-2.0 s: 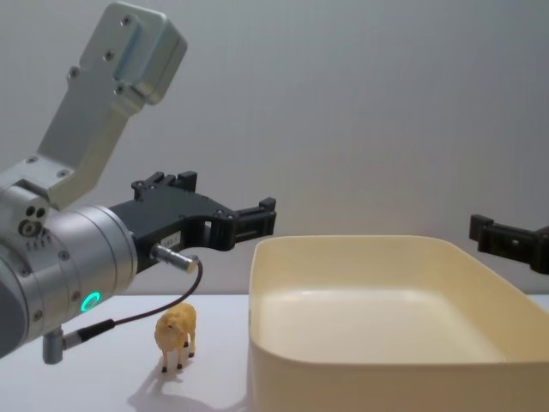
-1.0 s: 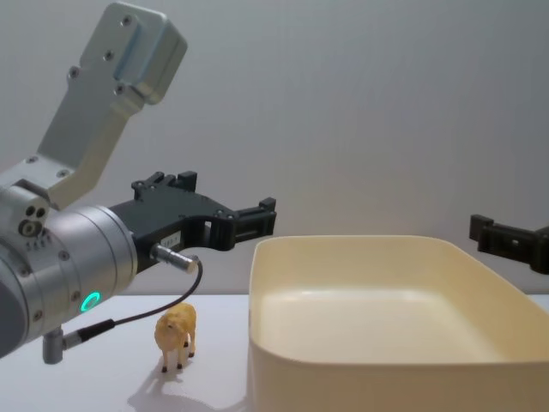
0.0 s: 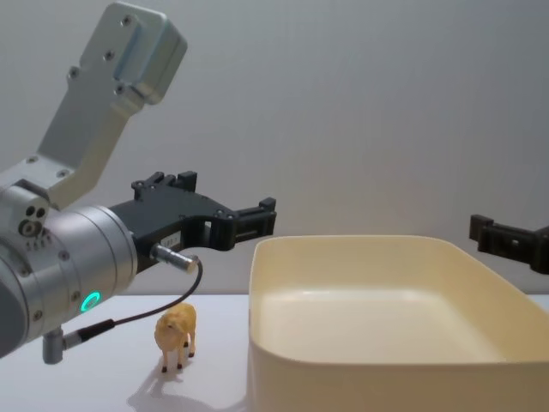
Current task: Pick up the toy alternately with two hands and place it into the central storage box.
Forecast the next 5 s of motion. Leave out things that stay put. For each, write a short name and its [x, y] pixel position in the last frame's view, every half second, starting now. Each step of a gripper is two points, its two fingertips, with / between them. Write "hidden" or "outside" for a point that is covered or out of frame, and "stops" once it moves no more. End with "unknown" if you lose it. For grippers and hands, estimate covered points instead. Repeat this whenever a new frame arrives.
orange toy tiger: hidden hidden hidden hidden hidden hidden hidden hidden hidden [526, 188] [488, 237]
right gripper: [475, 227]/[547, 210] [484, 231]/[547, 215] outside outside outside outside outside outside outside [518, 205]/[532, 197] [522, 201]/[537, 192]

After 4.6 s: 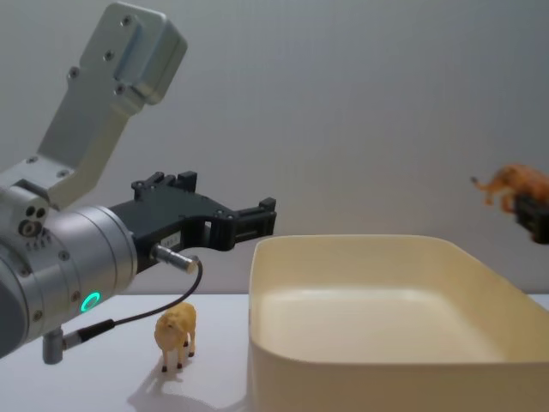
orange toy tiger: [526, 188] [479, 249] [432, 309] [404, 346] stops
right gripper: [518, 205]/[532, 197] [523, 200]/[538, 191] [528, 195]/[545, 186] [531, 192]/[547, 183] outside outside outside outside outside outside [464, 211]/[499, 206]

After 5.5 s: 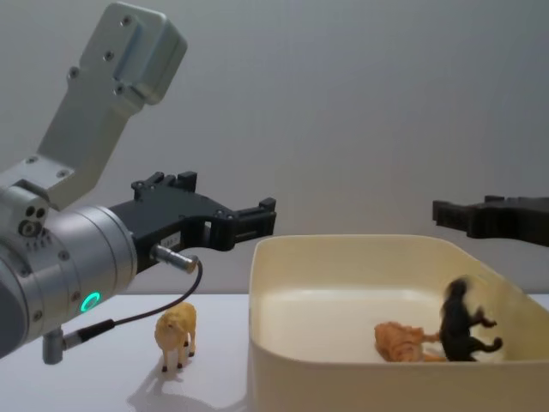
yellow toy sheep: [176, 331] [176, 331] [176, 331] [176, 331] [176, 331] [176, 331] [176, 331] [179, 327] [183, 321] [187, 316] [199, 248]
black toy panther: [462, 327] [463, 347] stops
left gripper: [190, 179]/[269, 207] [190, 179]/[269, 207] [191, 182]/[270, 210] [173, 217]/[253, 242] [155, 251]/[235, 275] [155, 277]/[230, 298] [145, 299]/[217, 319] [153, 307]/[209, 323] [167, 312]/[202, 322] [181, 316]/[196, 322] [193, 249]/[207, 255]
right gripper: [437, 212]/[490, 205] [469, 177]/[544, 173] [524, 149]/[547, 146] [534, 144]/[547, 140] [545, 138]/[547, 135] stops

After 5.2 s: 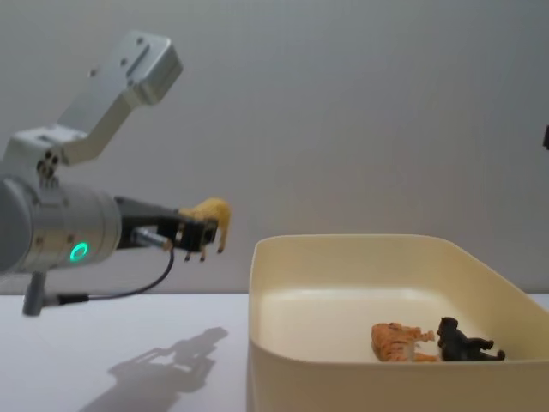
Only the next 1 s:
yellow toy sheep: [204, 221] [256, 191] [311, 197]
left gripper: [197, 222]/[212, 228] [249, 191]/[263, 198] [303, 197]/[317, 203]

